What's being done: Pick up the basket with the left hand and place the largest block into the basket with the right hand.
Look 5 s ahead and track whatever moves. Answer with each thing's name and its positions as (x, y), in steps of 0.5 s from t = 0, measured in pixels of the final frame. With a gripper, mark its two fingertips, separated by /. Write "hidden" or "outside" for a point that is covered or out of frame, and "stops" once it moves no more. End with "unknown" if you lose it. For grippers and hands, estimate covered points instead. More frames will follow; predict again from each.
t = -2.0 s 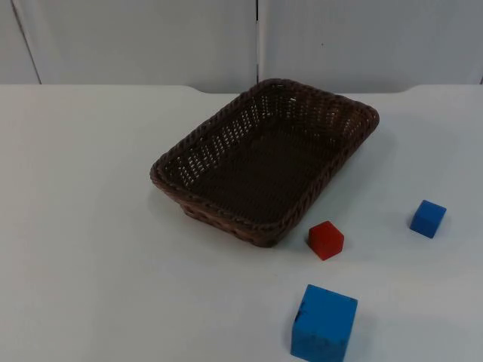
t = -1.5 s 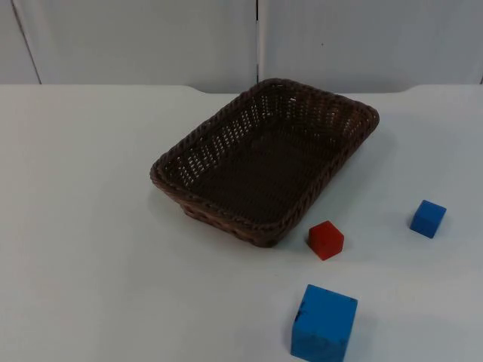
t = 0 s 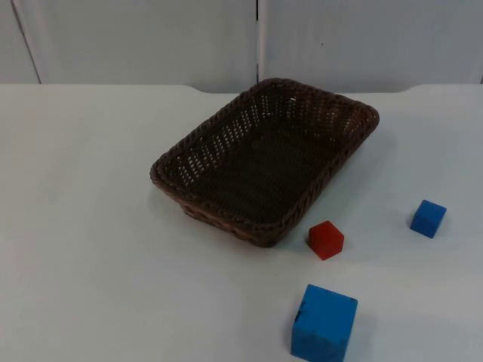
brown wicker basket: (264, 161) (264, 161) (264, 161) (264, 161) (264, 161) (262, 156) (255, 143) (229, 85) (197, 61) (156, 102) (90, 135)
left gripper: outside (127, 0)/(186, 8) (153, 35)/(213, 50) (178, 84)/(236, 102) (192, 121)/(246, 138) (203, 128)/(245, 142) (207, 118)/(226, 126) (181, 67)/(190, 71) (148, 45)/(159, 49) (102, 86)/(114, 90) outside

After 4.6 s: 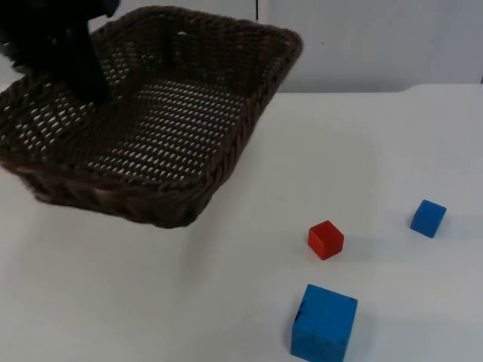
brown wicker basket: (146, 113) (75, 140) (68, 178) stops
right gripper: outside outside outside outside outside outside outside (411, 290)/(481, 226) (364, 333)/(433, 287) (309, 360)/(375, 321) (302, 357)/(351, 319)

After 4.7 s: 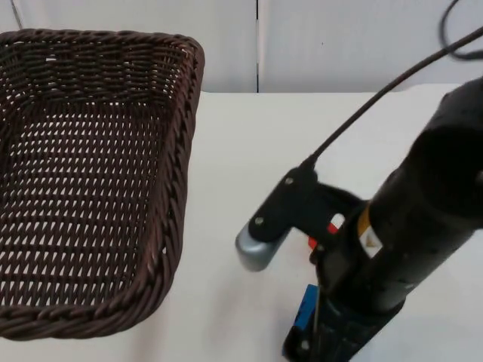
brown wicker basket: (66, 180) (66, 180) (66, 180) (66, 180) (66, 180) (66, 180) (66, 180) (66, 180) (66, 182) (65, 188) (65, 190)
large blue cube: (324, 326) (324, 326) (319, 312) (373, 223) (445, 131) (439, 107) (347, 50) (162, 27) (108, 75) (123, 127) (127, 131)
right gripper: (294, 360)/(358, 317) (308, 353)/(346, 321) (314, 333)/(349, 299) (370, 260)/(411, 215) (447, 183)/(481, 128) (442, 160)/(481, 106) (341, 98)/(389, 41) (156, 54)/(198, 12) (104, 107)/(142, 65) (91, 122)/(152, 71) (104, 38)/(160, 0)

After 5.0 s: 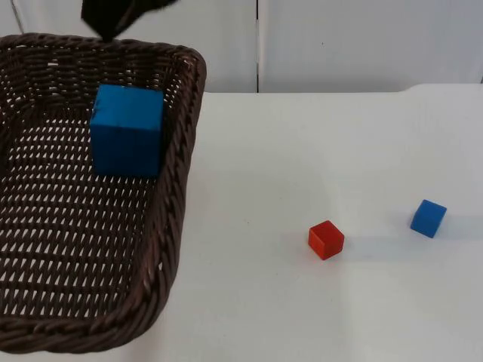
brown wicker basket: (65, 190) (64, 191) (63, 193) (72, 179) (107, 173) (139, 228) (151, 249) stops
large blue cube: (127, 131) (127, 131) (128, 133) (136, 121) (169, 122) (201, 189) (207, 209) stops
left gripper: outside outside outside outside (31, 169)/(41, 166) (83, 223)/(94, 221) (98, 250)/(109, 248) (54, 256)/(138, 235) (35, 202)/(116, 186) (17, 143)/(102, 126) (0, 92)/(71, 72)
right gripper: (104, 38)/(160, 0) (196, 44)/(253, 0) (356, 45)/(397, 0) (451, 45)/(481, 0) outside outside outside outside outside outside outside

